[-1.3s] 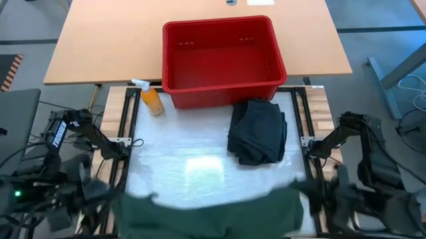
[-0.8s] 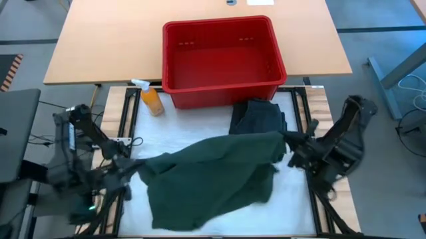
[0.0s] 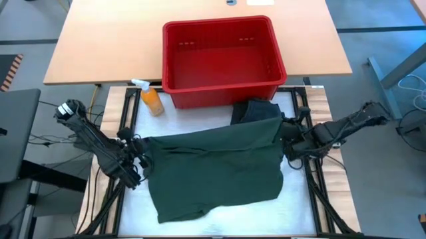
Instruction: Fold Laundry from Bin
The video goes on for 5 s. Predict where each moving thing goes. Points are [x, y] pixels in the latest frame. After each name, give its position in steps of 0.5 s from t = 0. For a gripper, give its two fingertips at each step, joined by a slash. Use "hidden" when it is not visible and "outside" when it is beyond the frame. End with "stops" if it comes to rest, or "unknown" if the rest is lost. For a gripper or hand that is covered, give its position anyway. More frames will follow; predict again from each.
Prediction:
left gripper: [148, 139]/[149, 141] [153, 147]/[155, 153] [158, 155]/[160, 165] [165, 170]/[166, 181] [173, 200]/[171, 210] [169, 212]/[166, 222] [163, 214]/[161, 223] [161, 213]/[160, 222] [162, 212]/[161, 218] [161, 213]/[161, 215] [155, 208]/[155, 210]
right gripper: [278, 123]/[278, 125] [277, 125]/[278, 131] [276, 128]/[277, 136] [276, 134]/[277, 145] [273, 167]/[272, 178] [268, 190]/[266, 200] [267, 194]/[264, 203] [267, 193]/[264, 202] [268, 195]/[265, 200] [269, 198]/[267, 200] [271, 201]/[270, 203]

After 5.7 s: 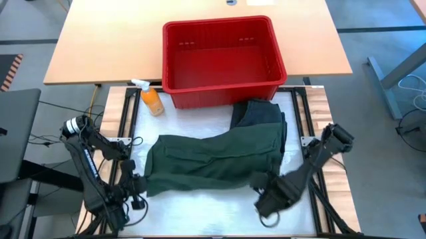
left gripper: [148, 179]/[148, 181] [152, 166]/[154, 168] [158, 151]/[160, 153] [160, 149]/[161, 150] [163, 149]/[164, 150] [160, 145]/[168, 151] [204, 154]/[209, 166] [218, 147]/[220, 160] [217, 149]/[219, 161] [216, 150]/[218, 161] [213, 151]/[215, 161]
right gripper: [254, 175]/[253, 177] [256, 157]/[256, 159] [265, 137]/[265, 139] [250, 131]/[250, 133] [242, 129]/[242, 132] [254, 123]/[254, 133] [270, 132]/[272, 142] [286, 157]/[288, 171] [287, 157]/[286, 169] [282, 158]/[282, 167] [280, 153]/[279, 159]

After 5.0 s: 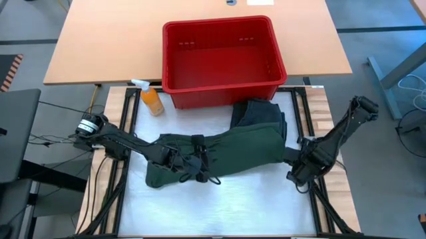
dark green shirt: [216, 155] [218, 155] [218, 155] [218, 155] [218, 155] [218, 155] [218, 155] [202, 157] [183, 160] [173, 163] [173, 163]
left gripper: [213, 151]/[215, 161] [213, 151]/[215, 161] [213, 154]/[214, 164] [214, 157]/[214, 167] [212, 157]/[213, 166] [210, 157]/[213, 166] [208, 157]/[212, 165] [199, 159]/[202, 168] [165, 148]/[166, 158] [155, 139]/[155, 150] [158, 141]/[159, 154]
right gripper: [280, 153]/[279, 159] [285, 153]/[284, 155] [282, 156]/[279, 162] [279, 159]/[274, 169] [276, 158]/[273, 165] [274, 157]/[272, 162] [272, 156]/[271, 159] [226, 146]/[226, 149] [180, 150]/[180, 153] [152, 162]/[153, 166] [166, 158]/[169, 170]

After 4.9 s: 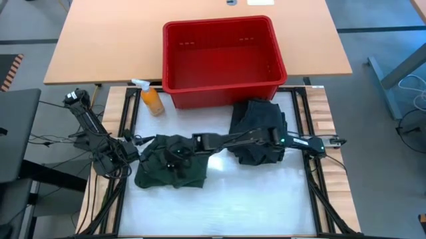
dark green shirt: [173, 163] [173, 163] [173, 163] [173, 163] [173, 163] [173, 163] [172, 162] [170, 160] [175, 167] [183, 180] [185, 180]
left gripper: [155, 137]/[156, 150] [171, 158]/[171, 171] [196, 170]/[195, 182] [201, 170]/[202, 177] [194, 167]/[195, 169] [171, 153]/[173, 155] [152, 138]/[154, 140] [151, 131]/[152, 133] [147, 126]/[150, 133] [156, 135]/[160, 149] [176, 158]/[179, 171]
right gripper: [157, 157]/[160, 169] [203, 162]/[204, 175] [228, 174]/[228, 184] [233, 176]/[233, 186] [233, 176]/[233, 186] [226, 178]/[226, 188] [207, 177]/[207, 188] [190, 173]/[189, 182] [191, 180]/[191, 186] [200, 191]/[200, 195] [201, 190]/[201, 195]

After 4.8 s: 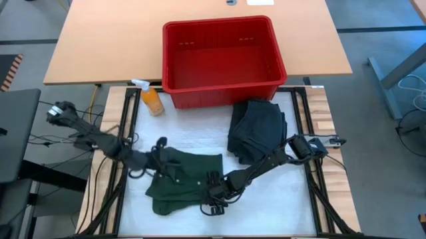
dark green shirt: [184, 181] [185, 180] [186, 180] [186, 179] [186, 179] [186, 179] [187, 179] [187, 181] [188, 182] [178, 187] [178, 188]
left gripper: [177, 152]/[180, 166] [174, 166]/[176, 179] [172, 180]/[172, 193] [169, 194]/[168, 206] [168, 194]/[168, 205] [168, 195]/[167, 205] [167, 196]/[167, 204] [169, 197]/[169, 203] [170, 199]/[170, 202] [159, 204]/[160, 207] [162, 173]/[164, 185]
right gripper: [202, 191]/[202, 195] [201, 189]/[201, 195] [200, 186]/[201, 194] [200, 184]/[200, 193] [201, 186]/[201, 195] [202, 188]/[202, 196] [203, 189]/[204, 197] [209, 190]/[209, 195] [214, 191]/[214, 194] [210, 189]/[210, 193] [205, 187]/[206, 195]

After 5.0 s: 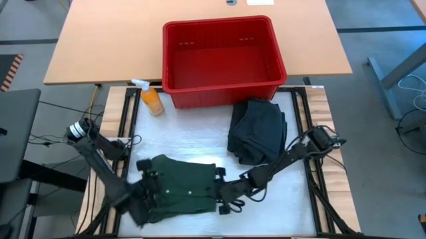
dark green shirt: [178, 188] [179, 188] [180, 188] [180, 188] [181, 189] [177, 188] [177, 188] [219, 192] [230, 192] [221, 185] [215, 182]
left gripper: [162, 173]/[164, 185] [162, 166]/[167, 176] [165, 163]/[170, 171] [177, 174]/[179, 182] [188, 184]/[188, 193] [189, 184]/[189, 194] [192, 183]/[192, 193] [211, 187]/[211, 195] [223, 190]/[223, 194] [221, 185]/[219, 194] [201, 172]/[198, 185]
right gripper: [205, 187]/[206, 195] [206, 188]/[206, 196] [208, 189]/[208, 196] [214, 190]/[215, 195] [220, 191]/[222, 194] [212, 190]/[214, 193] [210, 186]/[210, 188] [244, 184]/[244, 186] [233, 187]/[234, 189] stops

